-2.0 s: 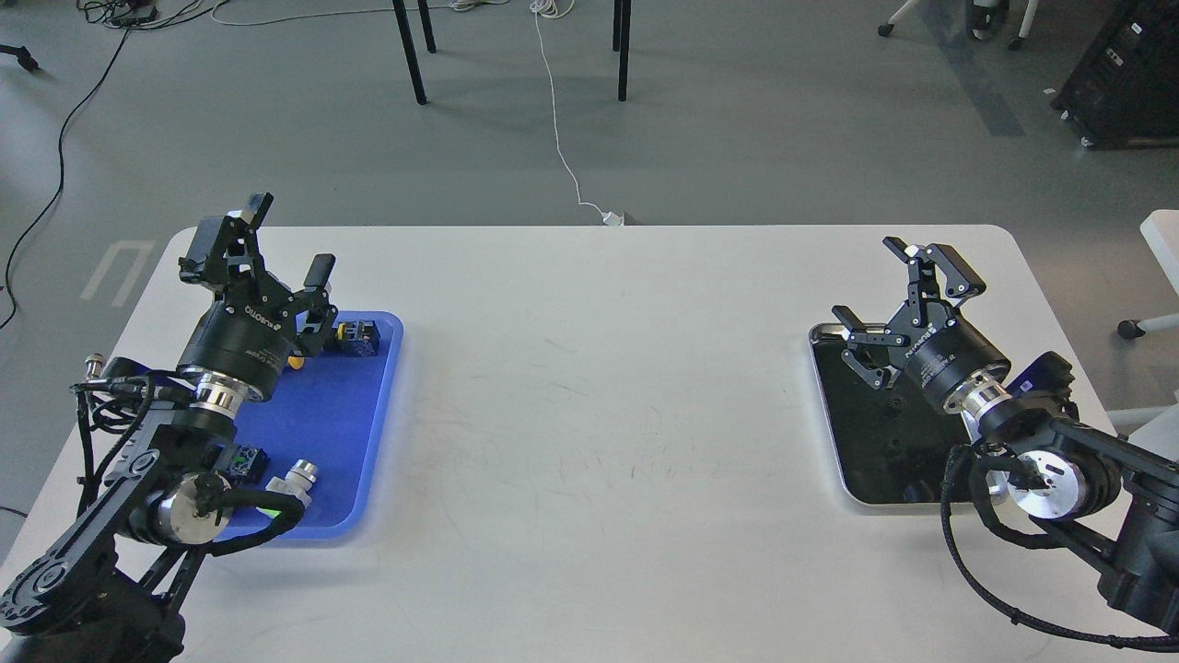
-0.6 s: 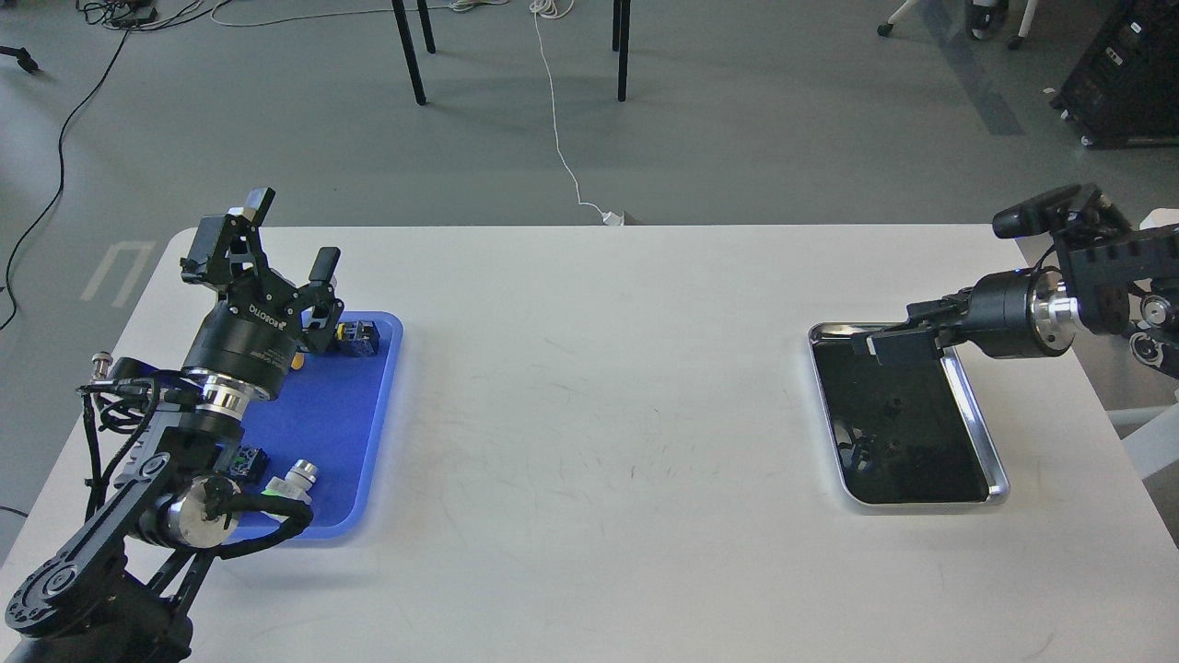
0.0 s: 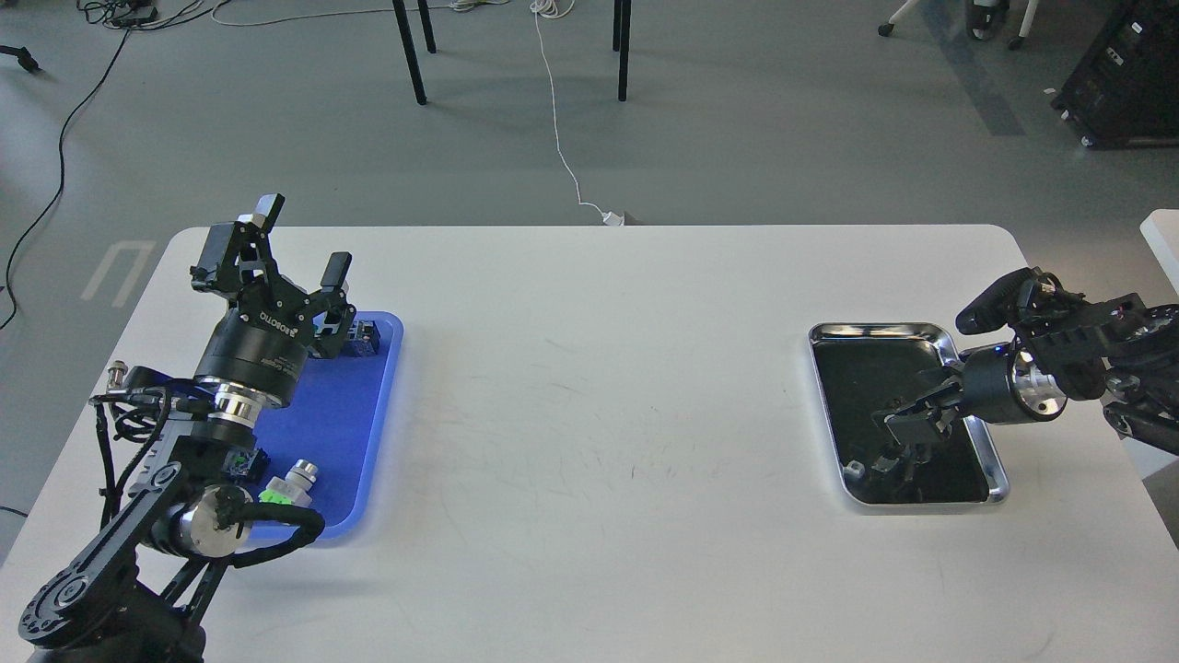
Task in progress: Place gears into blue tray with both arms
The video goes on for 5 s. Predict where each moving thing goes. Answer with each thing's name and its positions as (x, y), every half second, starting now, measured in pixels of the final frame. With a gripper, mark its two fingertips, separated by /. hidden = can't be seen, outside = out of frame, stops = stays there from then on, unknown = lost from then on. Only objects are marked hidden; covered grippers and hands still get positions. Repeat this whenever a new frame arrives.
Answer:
small black gear: (890, 405) (890, 405) (890, 405) (890, 405) (882, 383) (673, 367) (613, 424) (604, 443) (591, 459) stops
robot's left gripper: (273, 201)/(340, 253) (270, 202)/(337, 254) (272, 203)/(339, 255) (276, 204)/(343, 256) (283, 204)/(350, 256) (281, 203)/(348, 255) (284, 206)/(349, 258) (286, 214)/(350, 266) (286, 218)/(350, 269) (284, 216)/(348, 268) (358, 199)/(406, 251)
robot's right gripper: (879, 420)/(916, 387) (880, 415)/(909, 390) (878, 419)/(902, 397) (882, 416)/(895, 404) (876, 400)/(883, 394) (675, 371)/(681, 364) (606, 433)/(613, 424) (591, 458)/(599, 446) (580, 473)/(614, 423) (625, 322)/(670, 308) (830, 224)/(801, 283)

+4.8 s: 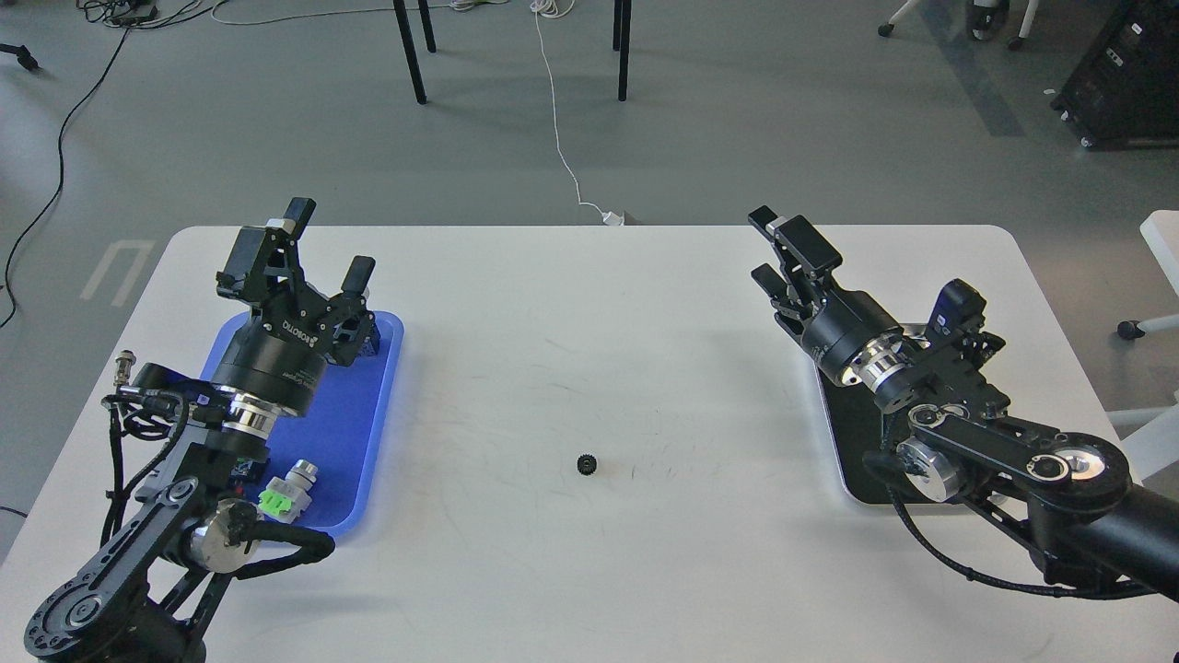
small black gear: (586, 464) (586, 464) (586, 464) (586, 464) (586, 464) (588, 464) (545, 391) (384, 364) (286, 377) (282, 396) (285, 407)
robot's left gripper: (304, 205)/(364, 258) (635, 333)/(602, 318) (713, 458)/(693, 384) (644, 491)/(626, 436) (612, 490)/(598, 451) (601, 472)/(598, 465) (585, 407)/(581, 400) (337, 358)/(332, 351) (278, 386)/(271, 378) (298, 408)/(288, 397) (309, 429)/(264, 381)
robot's right gripper: (752, 214)/(753, 266) (926, 239)/(864, 295) (946, 262)/(882, 315) (952, 264)/(889, 318) (946, 269)/(884, 323) (944, 269)/(882, 323) (943, 269)/(882, 323) (932, 269)/(871, 323) (919, 272)/(859, 326) stops

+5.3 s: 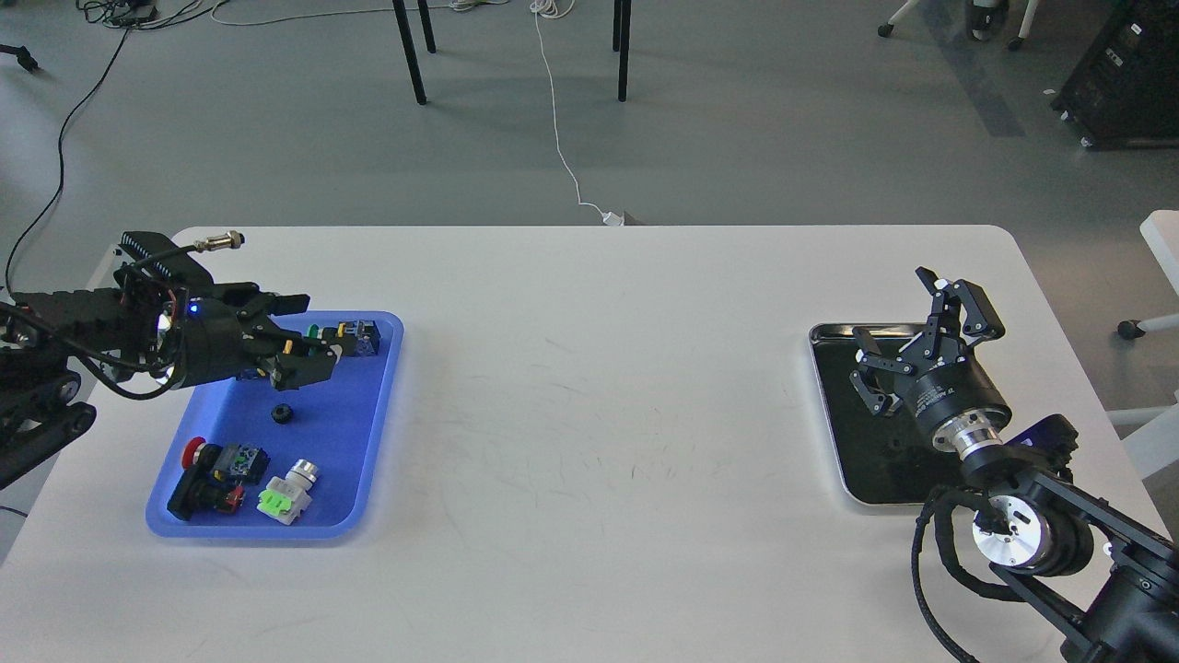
robot's left gripper: (353, 346)/(302, 306) (388, 214)/(386, 257) (305, 228)/(345, 282) (310, 235)/(353, 290) (314, 242)/(358, 296) (317, 245)/(361, 299) stops
robot's right gripper: (921, 270)/(861, 324) (923, 271)/(863, 326) (862, 282)/(847, 340) (873, 393)/(923, 376) (882, 442)/(925, 405) (889, 459)/(924, 423) (872, 450)/(895, 424) (877, 452)/(897, 428) (882, 457)/(900, 432) (885, 458)/(900, 439) (887, 452)/(894, 443)

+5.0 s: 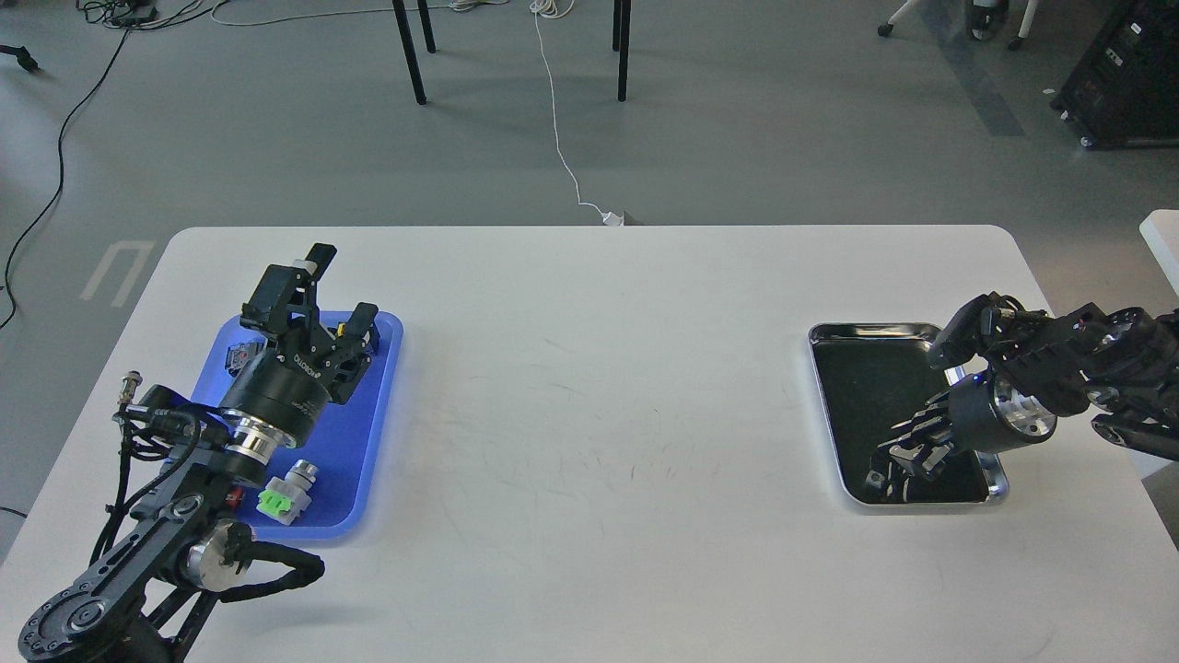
small black gear: (890, 444) (845, 414) (718, 383) (614, 432) (587, 453) (582, 448) (576, 451) stops
robot's left gripper: (324, 250)/(367, 304) (324, 249)/(367, 304) (324, 247)/(369, 301) (307, 261)/(354, 314) (308, 264)/(354, 317) (307, 266)/(353, 319) (307, 266)/(352, 319) (299, 258)/(346, 310) (324, 233)/(362, 285) (600, 375)/(559, 336) (624, 455)/(605, 394)
robot's right gripper: (888, 454)/(896, 443) (864, 423)/(870, 414) (693, 396)/(700, 386) (608, 443)/(615, 432) (585, 466)/(590, 453) (580, 462)/(587, 445) (576, 476)/(597, 429) (597, 337)/(642, 313) (810, 206)/(793, 265) (920, 251)/(863, 307) (939, 268)/(884, 325)

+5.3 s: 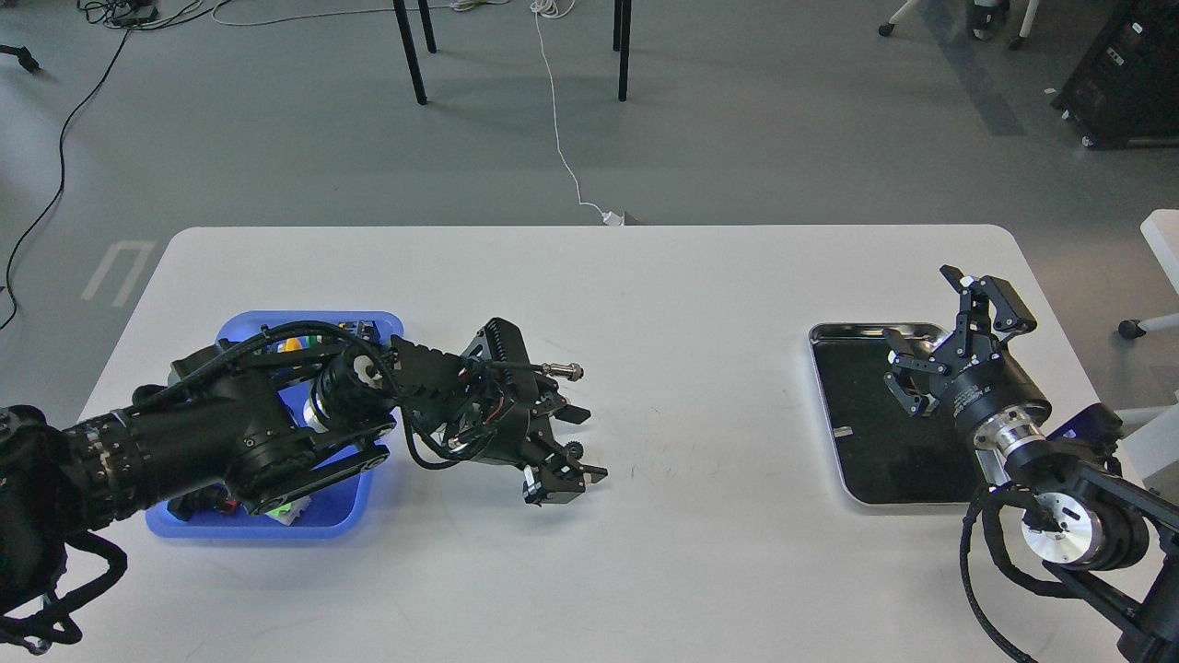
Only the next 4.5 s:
small black gear: (573, 451) (573, 451) (573, 450) (525, 403) (456, 386) (385, 387) (315, 389) (313, 398) stops
robot's left gripper: (605, 473)/(589, 422) (589, 470)/(574, 428) (580, 459)/(575, 445) (572, 436)/(568, 424) (361, 379)/(354, 366) (307, 388)/(299, 376) (323, 398)/(313, 384) (336, 416)/(304, 372) (432, 261)/(382, 229) (351, 214)/(367, 264)
robot's right gripper: (946, 269)/(891, 325) (941, 271)/(887, 327) (941, 271)/(886, 328) (942, 269)/(887, 326) (935, 271)/(880, 327) (930, 272)/(876, 329) (933, 276)/(879, 332) (933, 280)/(879, 337) (928, 278)/(874, 336) (908, 278)/(856, 337)

